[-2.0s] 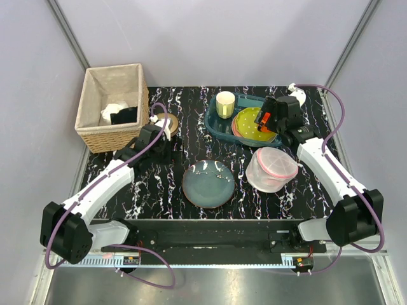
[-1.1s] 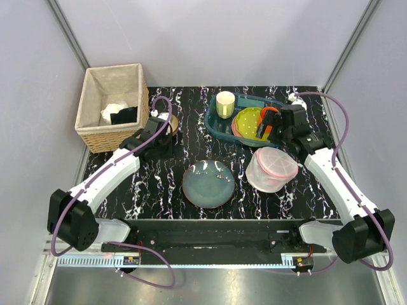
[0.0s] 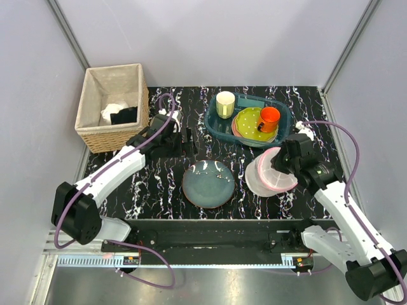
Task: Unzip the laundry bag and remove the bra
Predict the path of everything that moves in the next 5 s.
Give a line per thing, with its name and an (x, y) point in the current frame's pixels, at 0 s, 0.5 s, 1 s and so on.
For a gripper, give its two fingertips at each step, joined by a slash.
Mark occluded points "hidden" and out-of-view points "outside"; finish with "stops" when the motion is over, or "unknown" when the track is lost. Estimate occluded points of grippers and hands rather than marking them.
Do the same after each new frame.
white mesh laundry bag with pink trim: (271, 172) (268, 170) (267, 169) (260, 158) (237, 169) (235, 178) (230, 173) (216, 165) (215, 153) (240, 158) (252, 172)
robot's left gripper: (177, 153)/(197, 152) (181, 155)/(200, 154) (184, 157)/(203, 155) (188, 157)/(207, 155) (216, 134)/(229, 132) (228, 148)/(228, 148) (218, 146)/(218, 146) (208, 146)/(208, 146) (217, 131)/(217, 131) (239, 138)/(240, 137) (220, 150)/(237, 148)
robot's right gripper: (272, 161)/(272, 161) (260, 165)/(280, 171) (255, 168)/(271, 168) (261, 158)/(261, 158) (243, 170)/(243, 170) (242, 172)/(243, 172) (252, 154)/(274, 156) (242, 165)/(258, 174) (260, 142)/(279, 151) (275, 144)/(297, 153) (267, 164)/(287, 174)

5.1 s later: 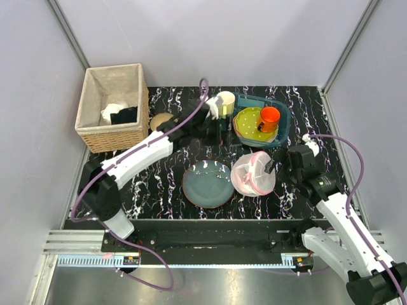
white mesh laundry bag with pink trim: (253, 174) (253, 175) (251, 176) (239, 177) (235, 177) (238, 173) (243, 171) (247, 170) (245, 167) (240, 162) (222, 154)
robot's left gripper: (223, 143)/(241, 143) (247, 150)/(257, 153) (244, 159)/(244, 159) (224, 167)/(224, 167) (224, 163)/(224, 163) (223, 162)/(223, 162) (212, 164)/(226, 162) (218, 172)/(232, 169) (235, 168)/(235, 168) (232, 154)/(232, 154) (217, 147)/(217, 147)
robot's right gripper: (267, 166)/(286, 176) (272, 168)/(291, 179) (268, 169)/(287, 181) (254, 172)/(270, 184) (249, 175)/(257, 187) (255, 170)/(255, 170) (265, 155)/(265, 155) (262, 155)/(262, 155) (262, 156)/(264, 156) (252, 146)/(261, 148) (219, 166)/(227, 168)

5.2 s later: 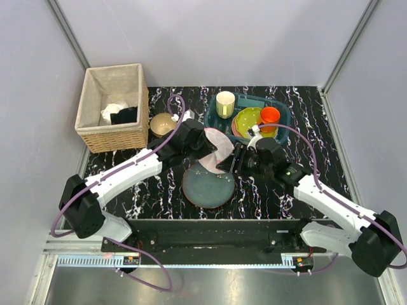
white mesh laundry bag with pink trim: (215, 151) (213, 150) (212, 150) (212, 152) (222, 155) (231, 157) stops
robot's left gripper: (215, 148)/(215, 148) (216, 150)/(216, 150) (217, 148)/(217, 148) (217, 150)/(217, 150) (230, 158)/(230, 158) (238, 159)/(238, 159) stops
robot's right gripper: (217, 167)/(224, 170) (212, 163)/(219, 165) (215, 160)/(222, 161) (228, 160)/(228, 160) (251, 165)/(251, 165) (240, 170)/(247, 172) (235, 179)/(241, 181) (232, 171)/(237, 174) (231, 171)/(240, 175) (231, 171)/(239, 174) (231, 169)/(238, 172)

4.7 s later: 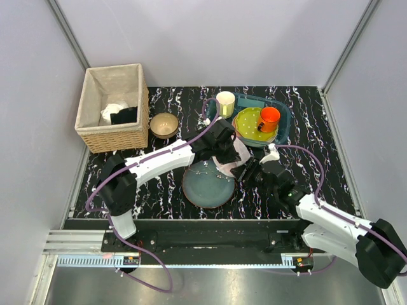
robot's right gripper: (231, 170)/(239, 173) (231, 169)/(238, 172) (237, 167)/(244, 170) (232, 169)/(239, 172) (231, 169)/(239, 172) (237, 168)/(244, 171) (237, 170)/(242, 172) (234, 171)/(240, 172) (235, 170)/(240, 170) (240, 169)/(242, 169) (240, 169)/(243, 170)

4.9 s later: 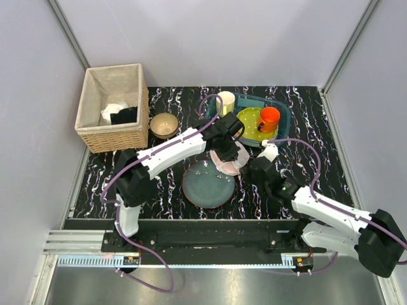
white mesh laundry bag with pink trim: (230, 157) (230, 156) (230, 156) (230, 156) (230, 156) (230, 156) (232, 158) (235, 159) (240, 159) (246, 159) (247, 159)
robot's left gripper: (235, 159)/(235, 159) (234, 159)/(234, 159) (234, 160)/(234, 160) (234, 160)/(234, 160) (234, 160)/(234, 160) (234, 160)/(234, 160) (234, 161)/(234, 161) (230, 160)/(230, 160) (242, 153)/(242, 153) (228, 143)/(244, 144) (234, 170)/(247, 165)
robot's right gripper: (240, 169)/(243, 170) (241, 168)/(245, 169) (233, 174)/(239, 174) (232, 171)/(236, 172) (234, 170)/(237, 171) (237, 171)/(237, 171) (244, 174)/(244, 174) (248, 181)/(248, 181) (252, 182)/(252, 182) (249, 182)/(249, 182) (246, 180)/(246, 180)

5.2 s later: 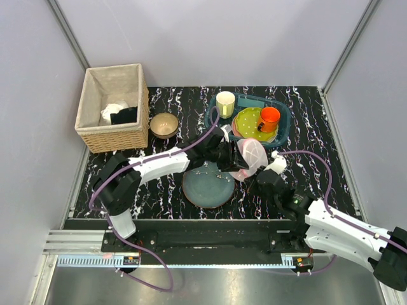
robot's left gripper: (241, 169)/(248, 167) (235, 159)/(235, 159) (238, 141)/(238, 140) (215, 157)/(232, 153) (235, 162)/(239, 160) (230, 154)/(230, 154) (224, 146)/(240, 140) (232, 160)/(240, 158) (226, 146)/(226, 146) (219, 145)/(237, 139) (238, 160)/(250, 158)
robot's right gripper: (246, 180)/(246, 180) (250, 181)/(250, 181) (249, 175)/(249, 175) (241, 174)/(241, 174) (241, 173)/(241, 173) (254, 179)/(254, 179) (245, 173)/(245, 173) (241, 172)/(241, 172) (255, 173)/(255, 173) (251, 173)/(251, 173) (249, 173)/(249, 173)

